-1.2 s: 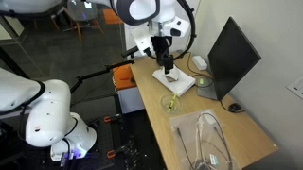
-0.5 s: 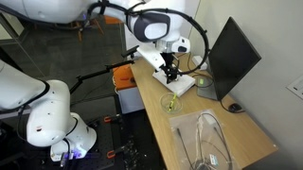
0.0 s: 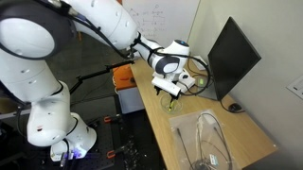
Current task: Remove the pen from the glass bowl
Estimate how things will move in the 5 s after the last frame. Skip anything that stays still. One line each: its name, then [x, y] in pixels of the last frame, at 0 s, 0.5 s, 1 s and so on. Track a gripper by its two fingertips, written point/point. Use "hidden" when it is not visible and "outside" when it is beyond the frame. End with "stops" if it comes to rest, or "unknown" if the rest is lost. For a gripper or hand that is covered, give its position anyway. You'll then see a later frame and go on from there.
yellow highlighter pen: [172, 102] [172, 102] [172, 102] [172, 102] [172, 102] [172, 102] [172, 101] [169, 94] [160, 89] [153, 90] [153, 93]
gripper: [171, 101]/[159, 94] [173, 102]/[160, 96] [174, 104]/[162, 99] [176, 104]/[165, 99] [176, 107]/[166, 102] [173, 107]/[168, 105] [173, 105]/[171, 104] [172, 98]/[169, 97] [159, 90]/[156, 90] [152, 95]/[150, 94] [157, 93]/[151, 93]

